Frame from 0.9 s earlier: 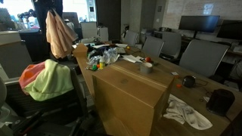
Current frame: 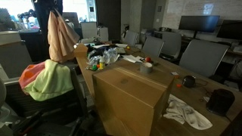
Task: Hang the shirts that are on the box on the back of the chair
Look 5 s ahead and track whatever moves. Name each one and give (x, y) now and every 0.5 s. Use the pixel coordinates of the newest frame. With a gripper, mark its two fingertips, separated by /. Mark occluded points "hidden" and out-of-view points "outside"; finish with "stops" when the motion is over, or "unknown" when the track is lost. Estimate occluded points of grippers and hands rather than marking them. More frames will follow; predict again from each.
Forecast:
peach shirt: (62, 39) (63, 41) (62, 44) (57, 46) (53, 47) (52, 48) (52, 48) (54, 52) (56, 59) stops
gripper: (59, 15)/(58, 16) (61, 17)/(61, 17) (57, 21)/(56, 21) (48, 26)/(47, 27) (42, 29)/(41, 30) (40, 30)/(39, 30) (40, 30)/(39, 30) (40, 29)/(38, 30) (44, 26)/(30, 28) (58, 16)/(38, 21) (85, 4)/(67, 12)

